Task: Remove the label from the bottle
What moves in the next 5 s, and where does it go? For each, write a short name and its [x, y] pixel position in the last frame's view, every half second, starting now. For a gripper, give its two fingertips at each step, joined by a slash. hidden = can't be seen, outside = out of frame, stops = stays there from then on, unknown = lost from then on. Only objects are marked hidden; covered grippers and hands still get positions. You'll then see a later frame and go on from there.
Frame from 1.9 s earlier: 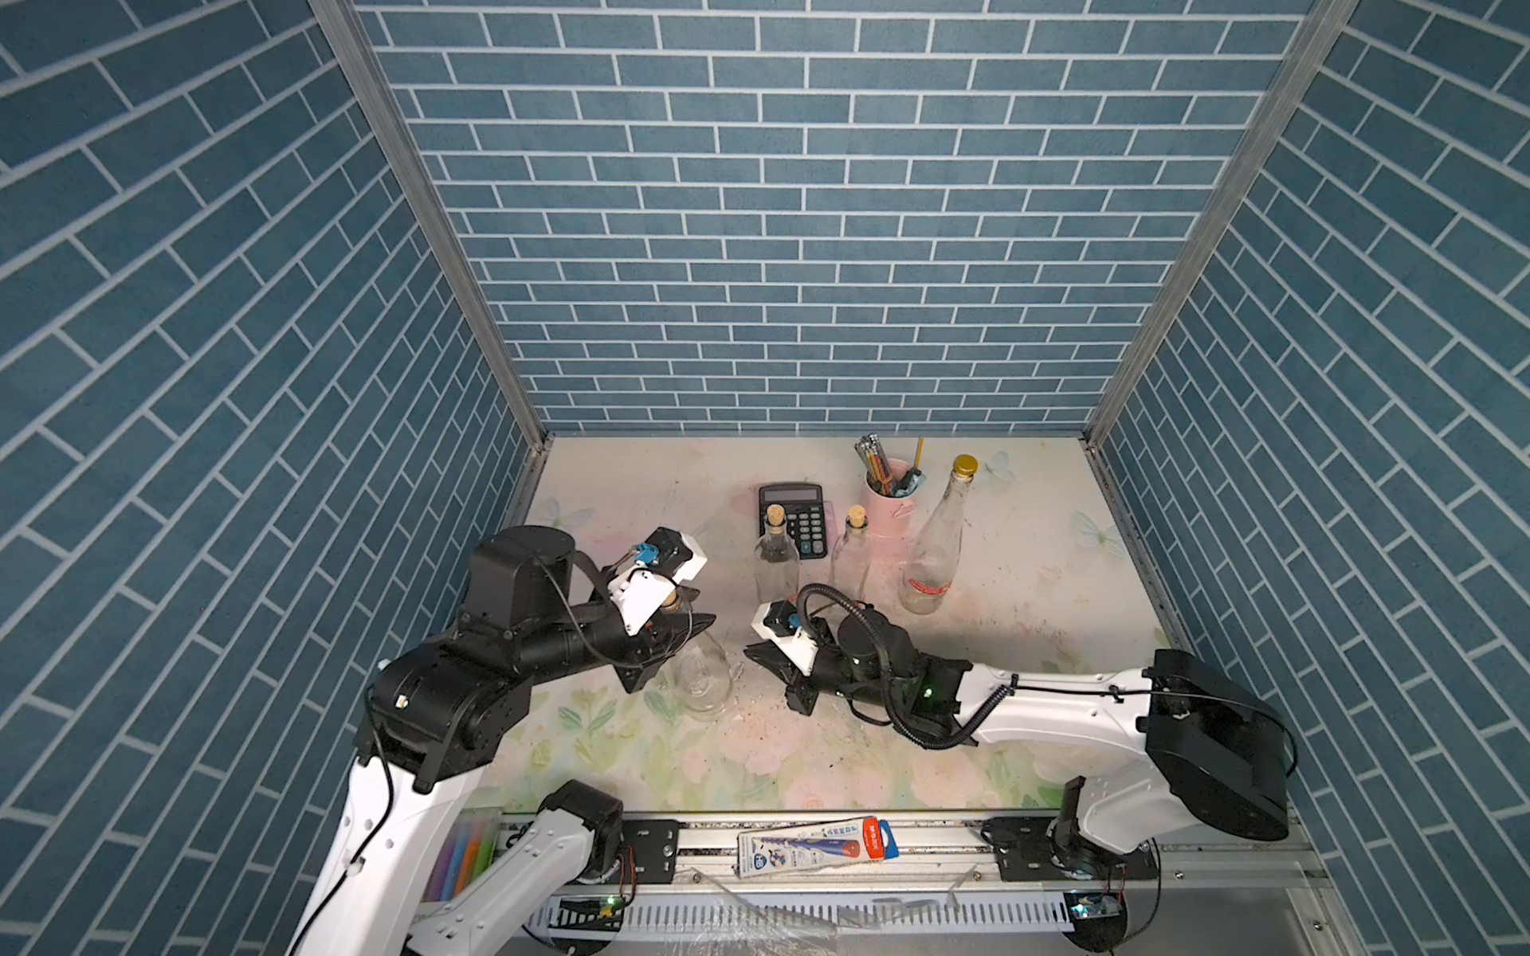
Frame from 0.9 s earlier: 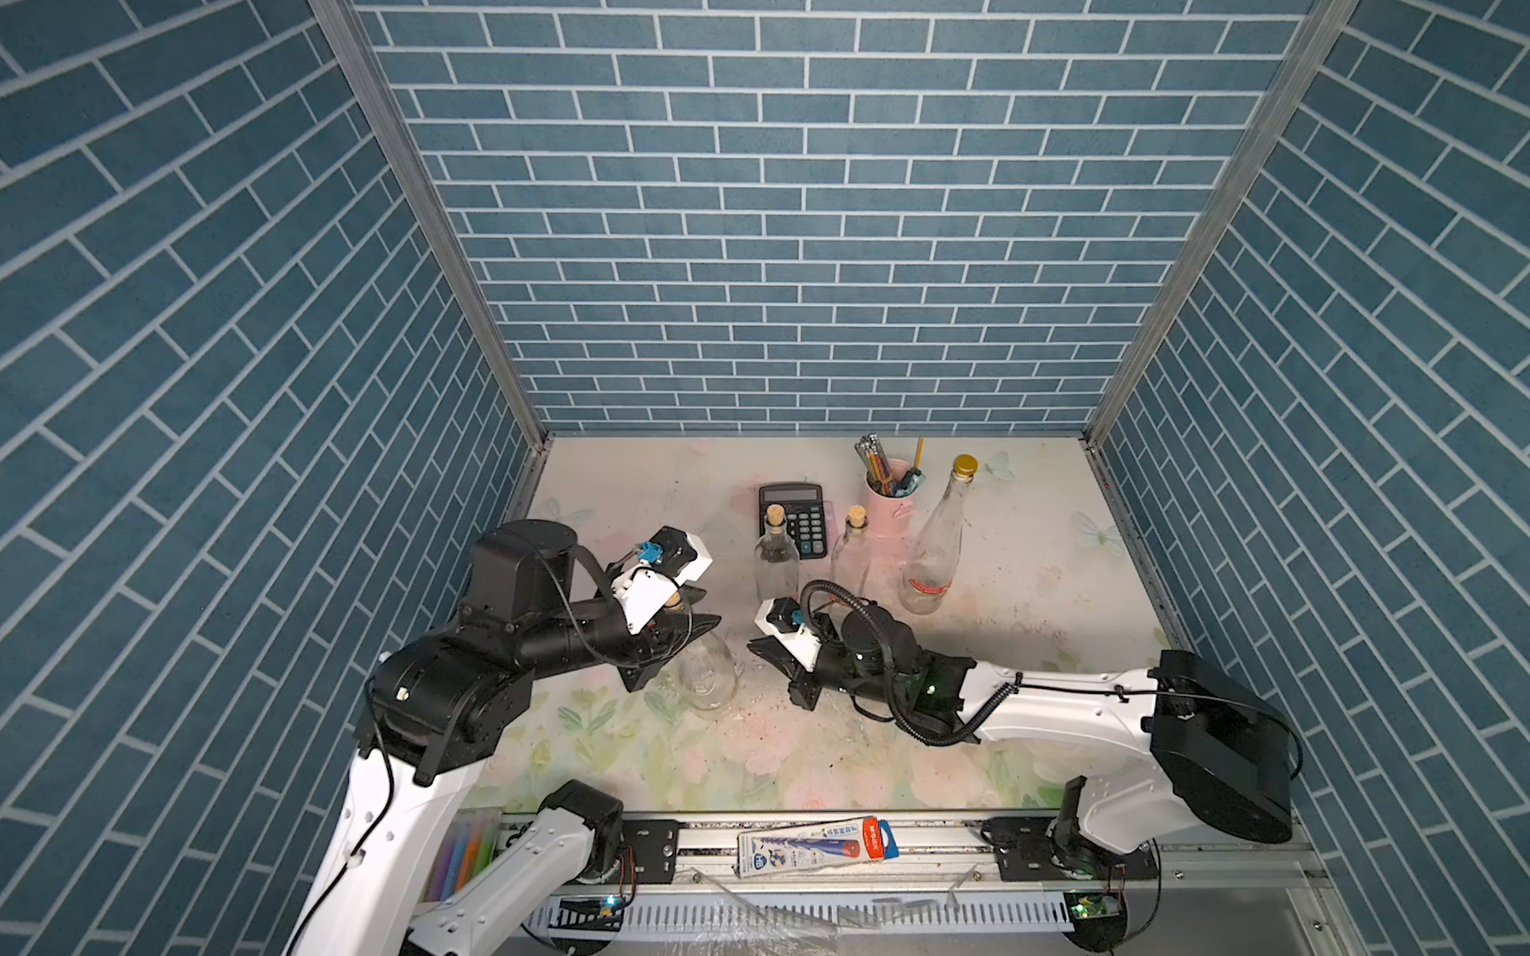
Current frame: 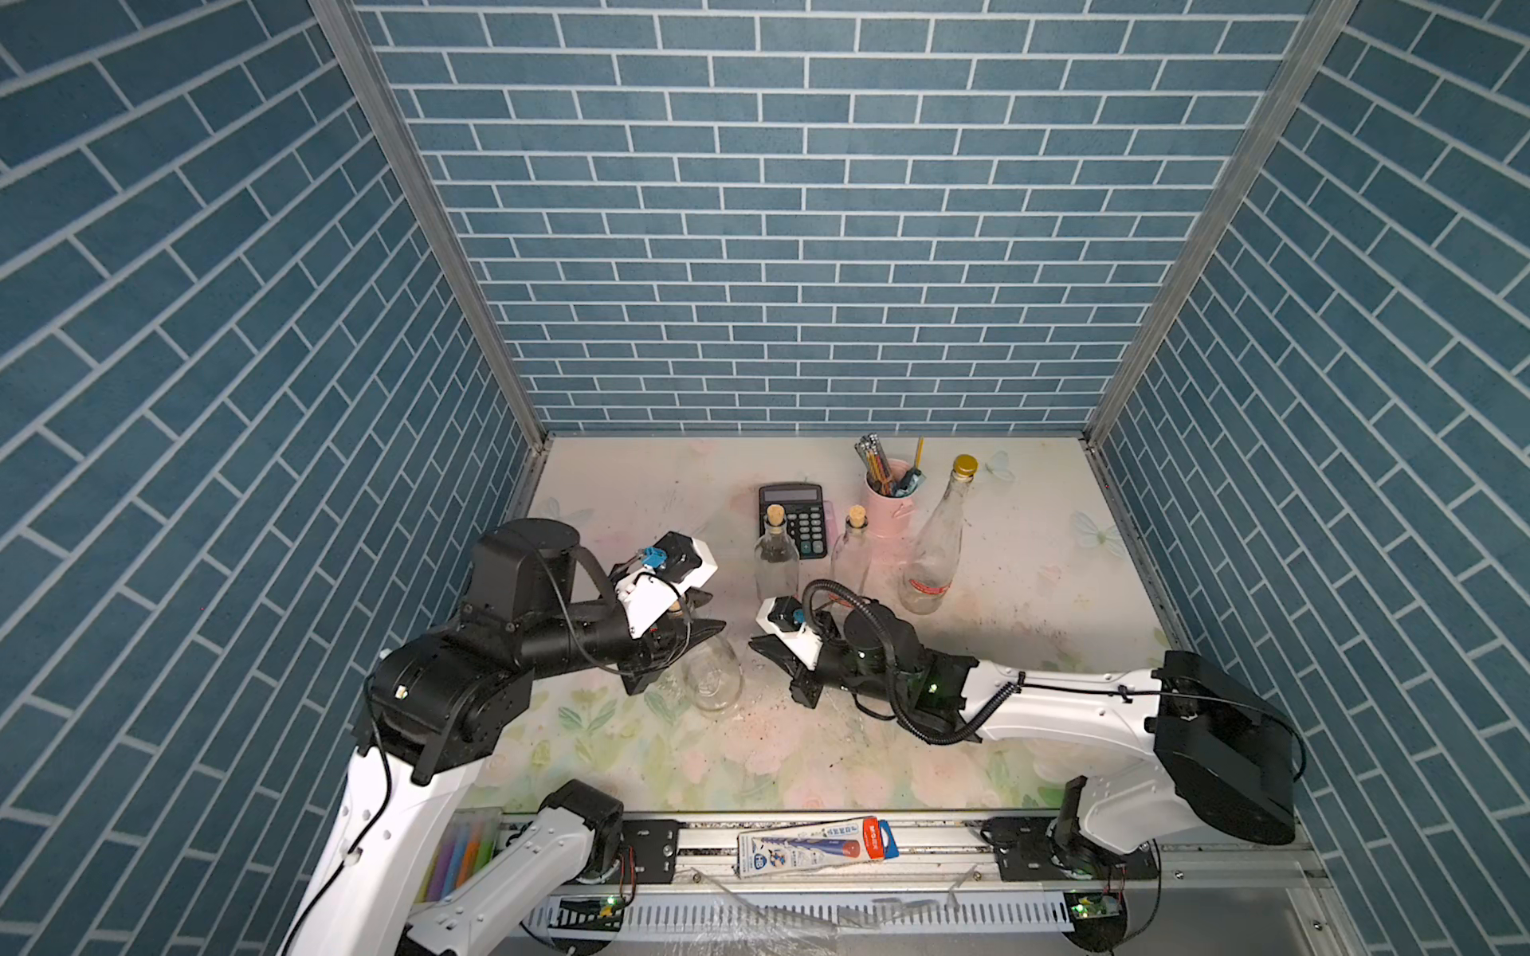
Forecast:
tall corked glass bottle: [705, 657] [708, 660] [710, 662] [708, 704] [687, 663] [651, 597] [653, 566] stops
small red label: [743, 645] [746, 643] [748, 641] [762, 623] [773, 621] [778, 629] [775, 639] [780, 654] [786, 652] [773, 653] [745, 643]
robot's left gripper: [712, 602]/[723, 626] [716, 604]/[726, 628] [719, 607]/[729, 631] [726, 635]/[733, 660] [705, 615]/[717, 638] [659, 525]/[679, 536] [643, 488]/[663, 494] [650, 489]/[670, 495] [643, 487]/[670, 495] [630, 486]/[691, 505] [619, 489]/[684, 505]
robot's right gripper: [753, 642]/[754, 641] [755, 641]/[755, 640] [759, 637]/[759, 636] [769, 623]/[769, 622] [777, 622]/[778, 621] [785, 635]/[785, 634] [781, 640]/[782, 639] [785, 667]/[785, 666] [794, 659]/[795, 658] [782, 665]/[783, 664] [750, 644]/[750, 643]

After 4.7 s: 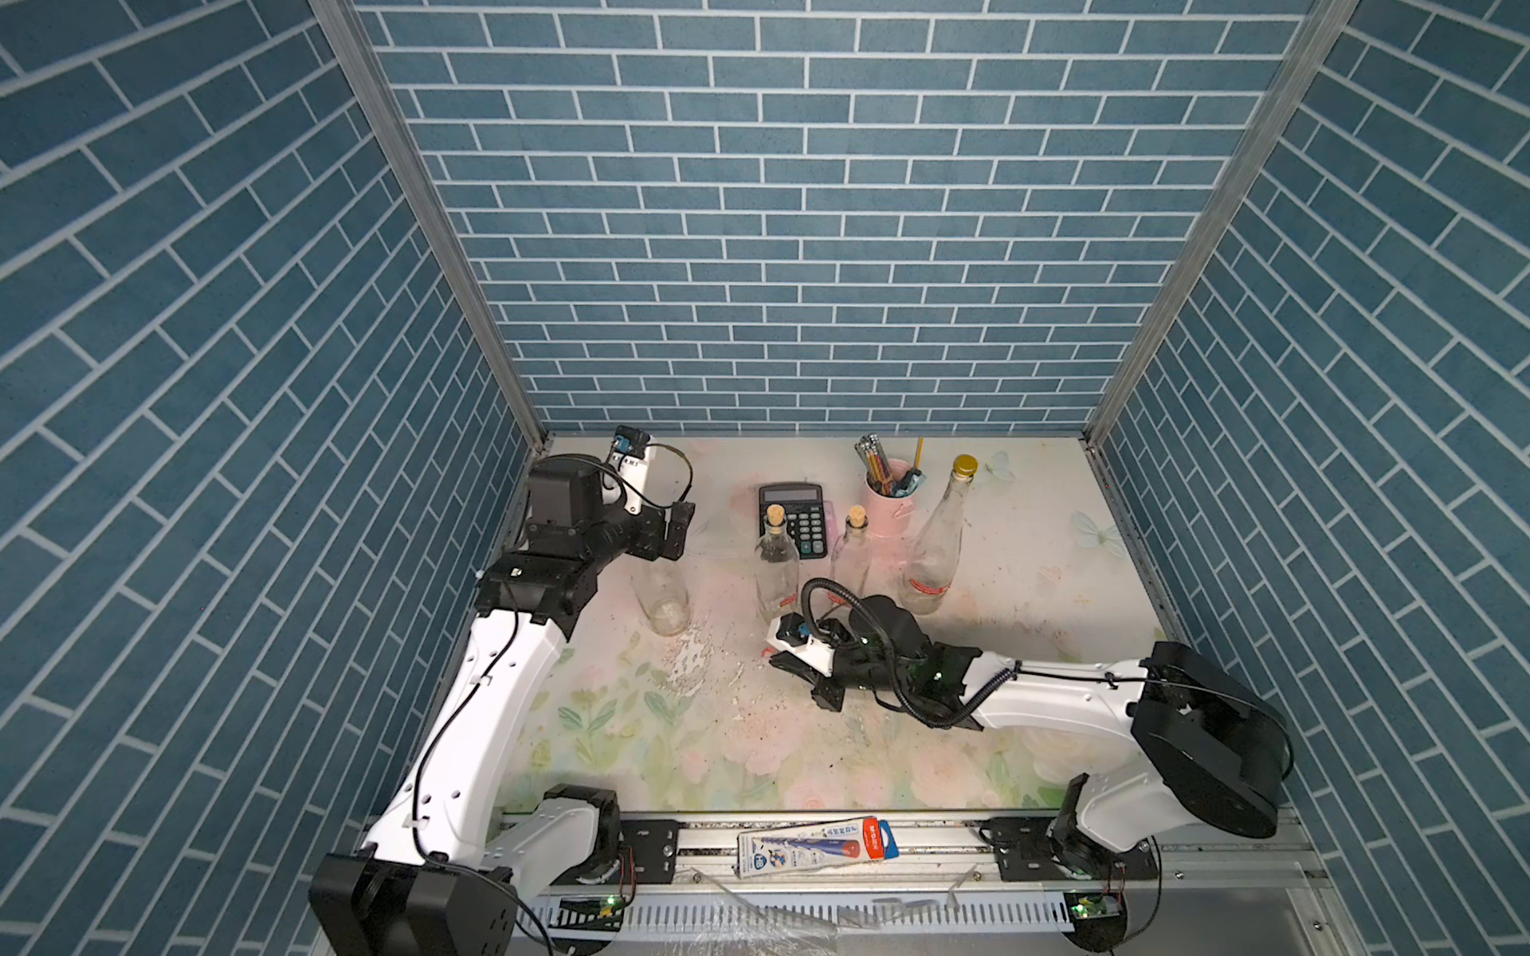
small red label: [767, 655] [734, 637] [698, 644] [675, 648] [685, 660] [693, 671] [691, 650] [688, 627] [681, 607] [669, 596] [669, 600]
robot's left gripper: [628, 489]/[692, 507] [608, 486]/[676, 500] [574, 477]/[650, 490] [533, 514]/[619, 520] [500, 531]/[593, 534] [492, 528]/[588, 532] [497, 525]/[593, 530] [507, 551]/[600, 559] [555, 596]/[635, 604] [592, 618]/[662, 622] [599, 612]/[668, 609]
robot's right gripper: [774, 663]/[774, 662] [740, 644]/[741, 643] [704, 650]/[704, 649] [683, 657]/[684, 652] [688, 674]/[691, 667] [692, 686]/[697, 668] [714, 715]/[725, 669] [710, 709]/[720, 657] [672, 674]/[682, 616] stops

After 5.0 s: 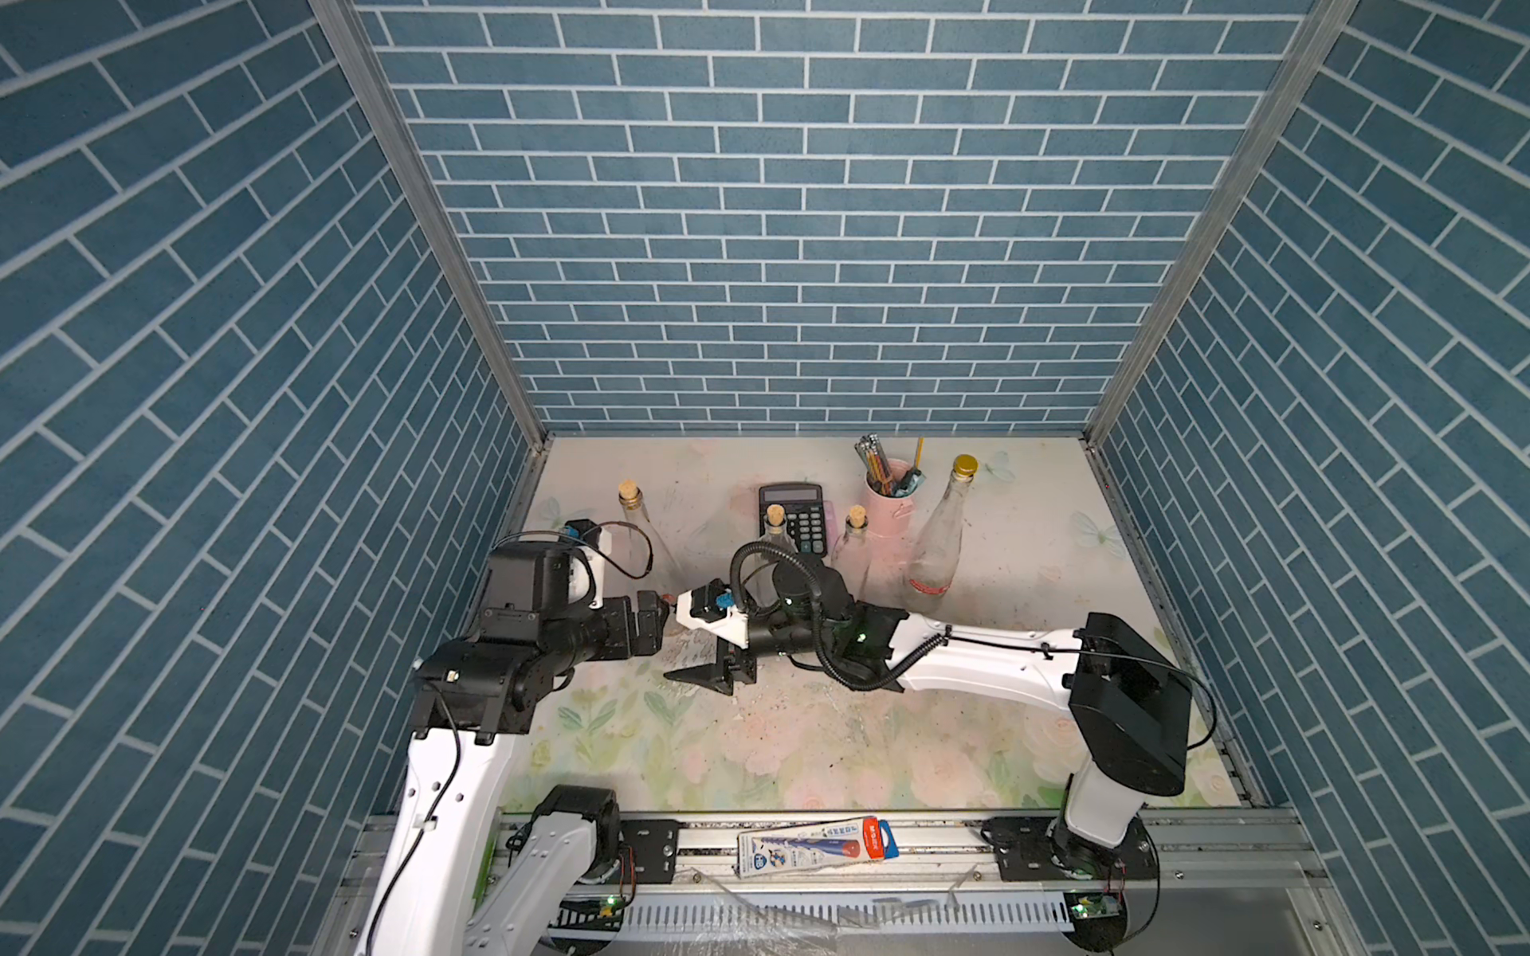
small red label: [669, 600] [669, 595] [670, 595] [672, 597] [672, 597] [679, 598] [719, 636] stops
robot's left gripper: [599, 612]/[668, 609] [586, 614]/[656, 605] [593, 599]/[661, 593] [613, 596]/[677, 591] [609, 603]/[674, 597] [590, 606]/[658, 598] [607, 578]/[674, 586] [689, 557]/[741, 589] [741, 515]/[792, 542] [765, 514]/[809, 537] [777, 519]/[798, 530]
robot's right gripper: [664, 678]/[670, 615] [664, 674]/[669, 611] [668, 675]/[673, 613] [669, 679]/[674, 617] [667, 677]/[673, 616] [671, 663]/[681, 602] [756, 683]/[776, 612] [823, 667]/[861, 617] stops

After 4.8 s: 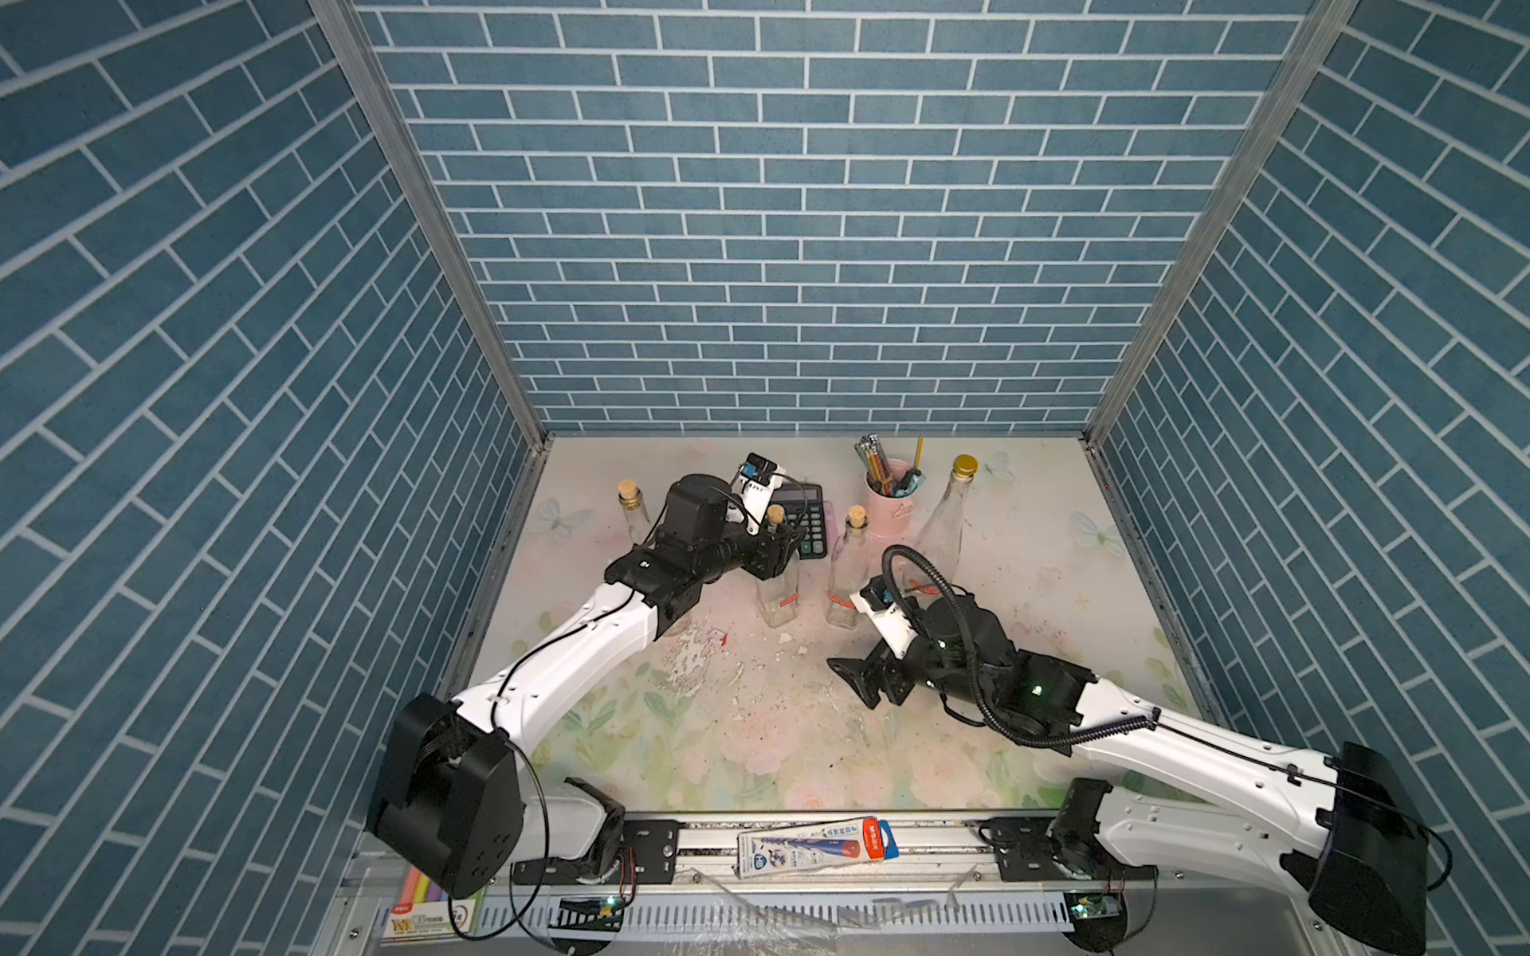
short corked glass bottle: [777, 571] [777, 586] [734, 569] [712, 581] [697, 578] stops
small red label: [787, 600] [789, 614] [753, 590] [733, 599] [721, 593] stops
robot's left gripper: [774, 516]/[806, 533] [773, 524]/[789, 532] [719, 492]/[740, 495] [676, 505]/[699, 504] [658, 508]/[682, 504] stops
robot's right gripper: [830, 661]/[869, 615] [826, 664]/[863, 617] [800, 646]/[836, 596] [762, 620]/[799, 573] [727, 624]/[761, 575] [715, 622]/[750, 573] [714, 621]/[749, 572] [718, 621]/[753, 574] [725, 626]/[760, 577] [715, 636]/[747, 584] [714, 625]/[743, 580]

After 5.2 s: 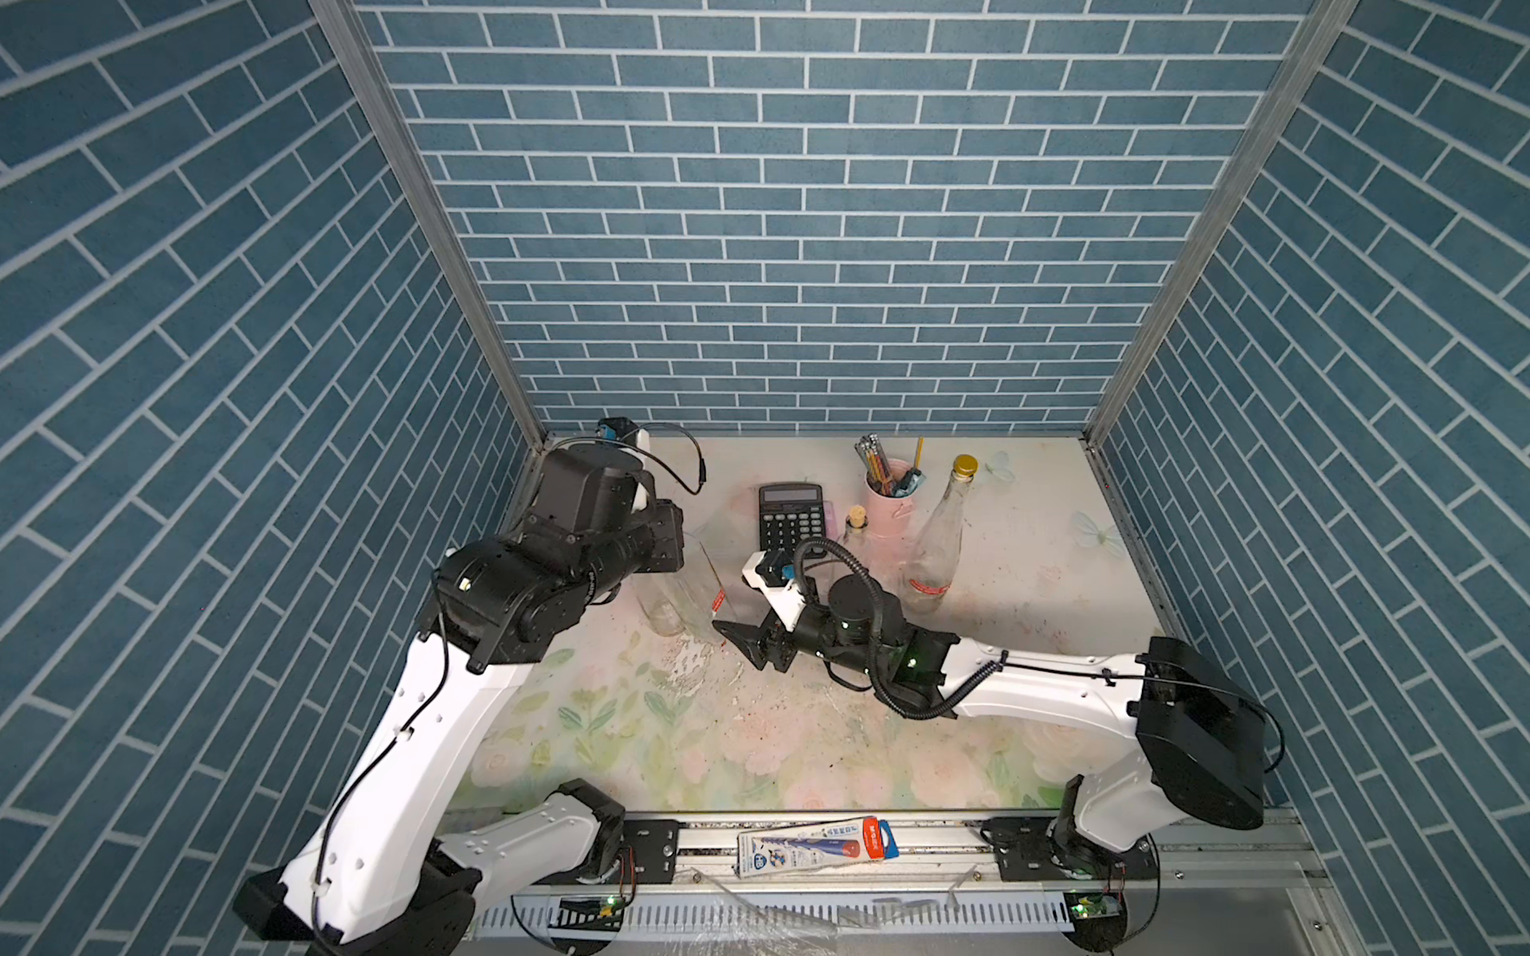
short corked glass bottle: [693, 586] [693, 586] [695, 584] [699, 583] [700, 585] [708, 593] [714, 597] stops
small red label: [717, 602] [719, 598] [720, 597] [722, 597] [722, 597] [728, 606] [734, 614] [739, 620] stops
robot's left gripper: [657, 516]/[681, 515] [657, 516]/[681, 516] [657, 516]/[681, 516] [663, 519]/[686, 519] [664, 521]/[688, 521] [676, 527]/[699, 531] [690, 528]/[712, 535] [697, 532]/[718, 539] stops
robot's right gripper: [713, 625]/[741, 583] [710, 617]/[732, 586] [713, 613]/[726, 595] [715, 610]/[721, 602] [715, 607]/[715, 606] [723, 613]/[723, 612] [731, 618]/[732, 617] [738, 622]/[739, 621] [747, 624]/[747, 623] stops

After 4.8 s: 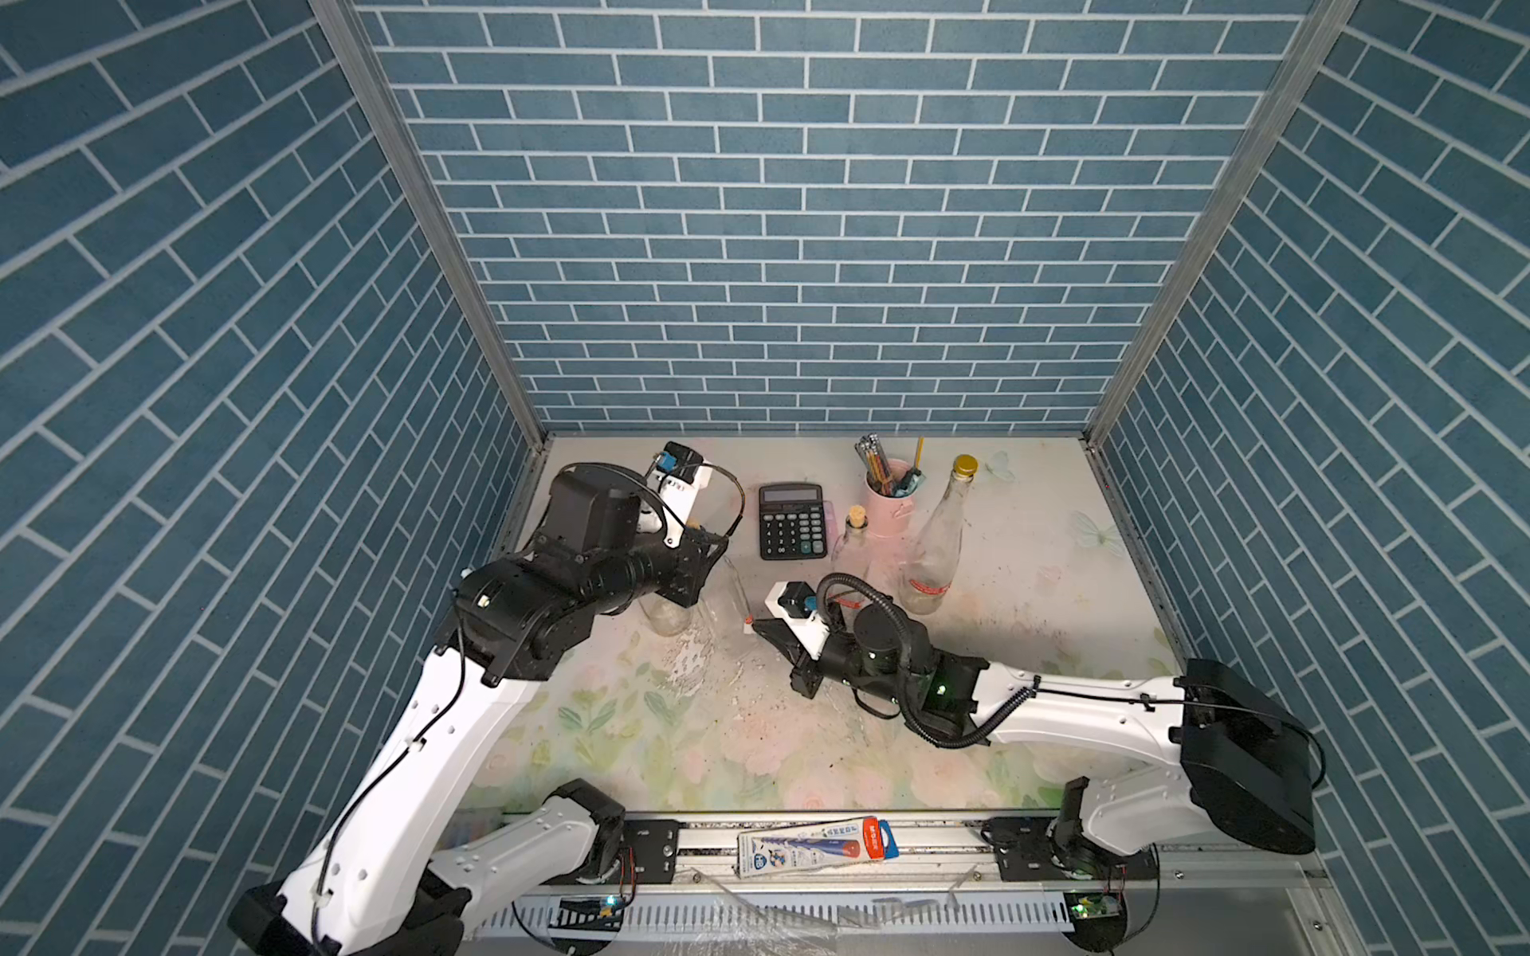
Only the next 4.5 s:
robot's left gripper: [706, 535]/[726, 544] [710, 537]/[730, 546] [715, 538]/[734, 548] [710, 538]/[730, 548] [709, 542]/[728, 553] [708, 546]/[726, 558] [706, 552]/[725, 565] [706, 561]/[724, 574] stops
robot's right gripper: [755, 625]/[756, 624] [759, 623]/[760, 622] [767, 618]/[768, 617] [772, 616]/[773, 615] [775, 614]/[775, 613] stops

